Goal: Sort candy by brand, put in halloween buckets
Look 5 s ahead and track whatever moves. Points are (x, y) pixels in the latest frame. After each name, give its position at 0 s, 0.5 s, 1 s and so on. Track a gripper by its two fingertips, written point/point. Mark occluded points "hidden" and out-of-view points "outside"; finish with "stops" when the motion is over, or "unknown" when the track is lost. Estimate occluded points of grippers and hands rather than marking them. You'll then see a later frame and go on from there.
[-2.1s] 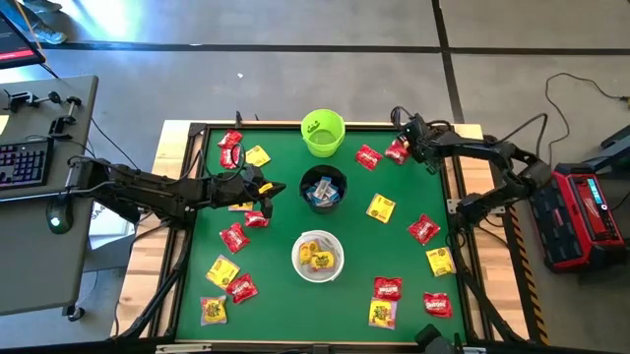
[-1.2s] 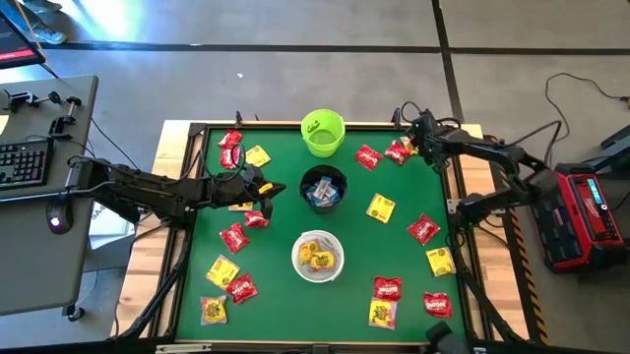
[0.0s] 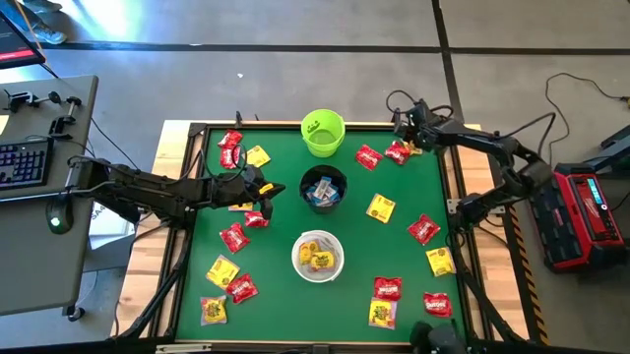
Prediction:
yellow candy packet: (411, 146) (411, 146) (413, 145) (413, 142) (410, 133) (408, 127) hidden (335, 234) (327, 239) (315, 248) (311, 255)
robot's right gripper: (409, 138)/(417, 142) (401, 138)/(413, 138) (402, 141)/(412, 138) (408, 139)/(409, 139) (406, 120)/(406, 120) (395, 117)/(395, 117) (365, 156)/(365, 156) (340, 205)/(340, 205) (317, 243)/(317, 243) (311, 255)/(311, 255) (305, 262)/(306, 255)

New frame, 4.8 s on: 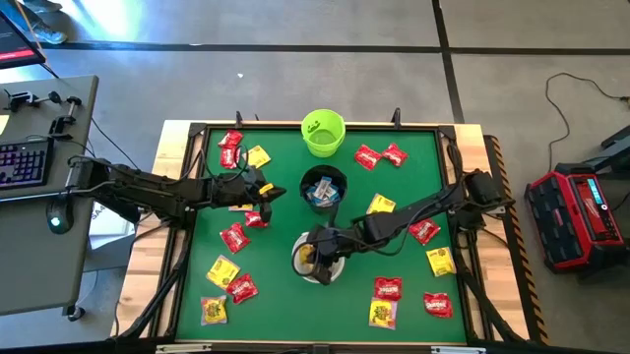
yellow candy packet: (240, 201) (240, 201) (240, 201) (240, 201) (241, 200) (242, 200) (242, 200) (243, 200) (245, 198) (253, 193) (277, 189)
robot's left gripper: (286, 190)/(286, 190) (285, 190)/(285, 190) (282, 193)/(282, 193) (279, 198)/(279, 198) (263, 210)/(263, 210) (239, 205)/(242, 210) (233, 204)/(241, 213) (229, 206)/(236, 214) (231, 206)/(231, 206) (239, 197)/(239, 197) (272, 194)/(272, 194)
robot's right gripper: (307, 260)/(307, 258) (311, 244)/(312, 241) (311, 220)/(311, 220) (328, 207)/(328, 207) (359, 191)/(359, 191) (364, 191)/(364, 191) stops

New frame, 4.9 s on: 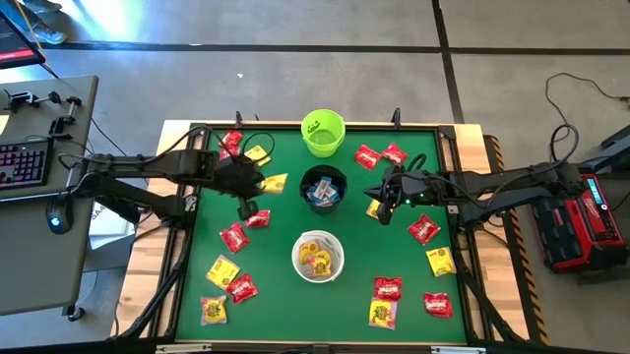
yellow candy packet: (274, 184) (289, 211) (305, 239) (318, 257) (324, 259) (325, 257) stops
robot's left gripper: (262, 193)/(262, 193) (297, 213)/(297, 213) (302, 247)/(302, 247) (301, 248)/(301, 248) (311, 245)/(311, 245) (309, 250)/(309, 254) (298, 257)/(298, 260) (253, 283)/(253, 283) (231, 281)/(231, 281) (216, 273)/(219, 276) (224, 262)/(233, 270)

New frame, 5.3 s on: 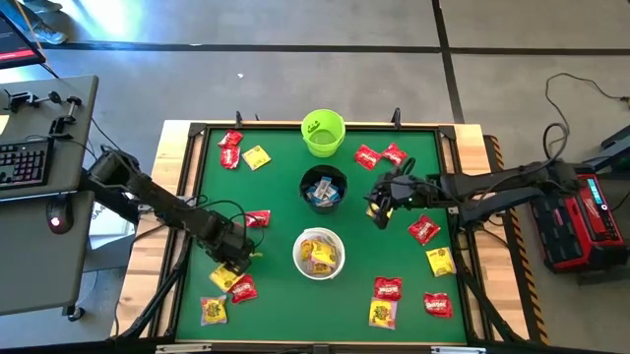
yellow candy packet: (226, 275) (229, 274) (242, 272) (269, 265) (302, 250) (326, 247) (325, 253) (322, 255) stops
robot's left gripper: (225, 262)/(232, 268) (229, 264)/(229, 264) (243, 261)/(243, 261) (266, 249)/(266, 249) (295, 236)/(295, 236) (329, 236)/(329, 236) (323, 240)/(323, 240) (312, 246)/(312, 246) (316, 241)/(316, 246) (308, 240)/(309, 250) (267, 276)/(268, 288)

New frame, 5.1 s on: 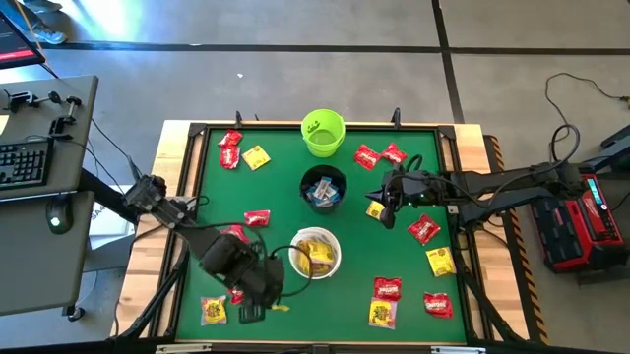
yellow candy packet: (381, 207) (381, 207) (381, 207) (381, 207) (381, 207) (381, 207) (383, 204) (374, 195) (343, 207) (313, 258) (316, 260)
robot's left gripper: (263, 282)/(264, 294) (276, 267)/(278, 276) (280, 218)/(281, 220) (276, 200)/(276, 200) (276, 196)/(276, 196) (278, 196)/(279, 196) (280, 193)/(280, 194) (286, 192)/(286, 192) (277, 195)/(278, 196) (272, 185)/(272, 185) (271, 185)/(271, 185)
robot's right gripper: (365, 195)/(365, 195) (365, 200)/(365, 200) (369, 206)/(369, 206) (384, 205)/(387, 203) (386, 201)/(395, 202) (386, 206)/(394, 209) (392, 199)/(392, 199) (383, 187)/(383, 187) (349, 200)/(349, 200) (316, 247)/(316, 247) (318, 252)/(319, 252)

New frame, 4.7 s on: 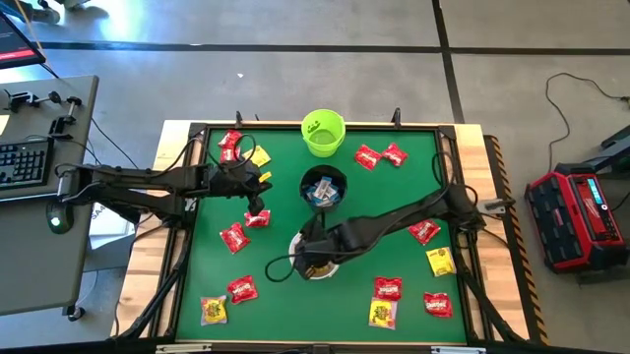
yellow candy packet: (314, 262) (317, 260) (318, 256) (319, 252) stops
robot's left gripper: (272, 185)/(272, 185) (269, 184)/(269, 185) (263, 174)/(263, 174) (255, 171)/(256, 173) (251, 165)/(257, 172) (252, 159)/(257, 165) (257, 162)/(257, 162) (257, 163)/(257, 163) (254, 159)/(261, 165) (256, 153)/(264, 160) (260, 161)/(262, 162)
robot's right gripper: (313, 251)/(313, 251) (315, 254)/(320, 250) (314, 239)/(314, 238) (327, 219)/(327, 219) (350, 201)/(350, 201) (354, 197)/(354, 197) (352, 197)/(352, 197) stops

